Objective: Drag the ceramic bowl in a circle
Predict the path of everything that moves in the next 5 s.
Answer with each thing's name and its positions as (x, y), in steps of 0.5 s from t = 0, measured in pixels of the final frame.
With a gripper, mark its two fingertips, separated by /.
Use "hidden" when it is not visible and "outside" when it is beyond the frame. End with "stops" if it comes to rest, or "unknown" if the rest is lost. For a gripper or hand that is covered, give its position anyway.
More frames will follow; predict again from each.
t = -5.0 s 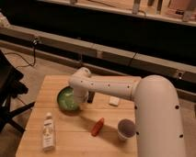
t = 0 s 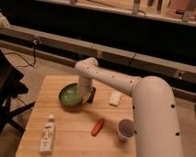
green ceramic bowl: (72, 95) (73, 96) (75, 96) (76, 96) (76, 97) (75, 97) (74, 97) (74, 97) (73, 98) stops
robot's right gripper: (84, 102)/(83, 102) (86, 103)/(85, 102) (87, 103)/(86, 103) (88, 104)/(87, 103) (77, 106)/(76, 105) (76, 105)/(75, 104) (84, 103)/(83, 103) (85, 103)/(84, 102) (84, 103)/(83, 103) (85, 104)/(84, 103) (86, 105)/(85, 104)

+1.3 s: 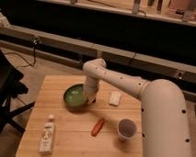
green ceramic bowl: (77, 96) (76, 96) (75, 97) (75, 97) (74, 97) (73, 97) (73, 98) (72, 98) (72, 98) (62, 100) (52, 99)
robot's right gripper: (90, 103)/(89, 102) (81, 105)/(80, 105) (73, 106)/(72, 105) (84, 104)/(83, 103) (83, 103)/(82, 102) (84, 103)/(83, 102) (85, 103)/(84, 103) (85, 104)/(84, 104) (85, 105)/(84, 104) (72, 101)/(71, 101) (65, 100)/(64, 99)

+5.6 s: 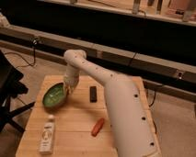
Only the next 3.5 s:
green ceramic bowl: (55, 96) (59, 95) (64, 95) (69, 94) (70, 94) (70, 95) (71, 95) (73, 94)
robot's right gripper: (70, 98)/(69, 97) (73, 95)/(72, 95) (76, 96)/(75, 95) (81, 96)/(80, 95) (84, 96)/(82, 96) (84, 97)/(83, 97) (84, 98)/(83, 97) (86, 98)/(85, 97)

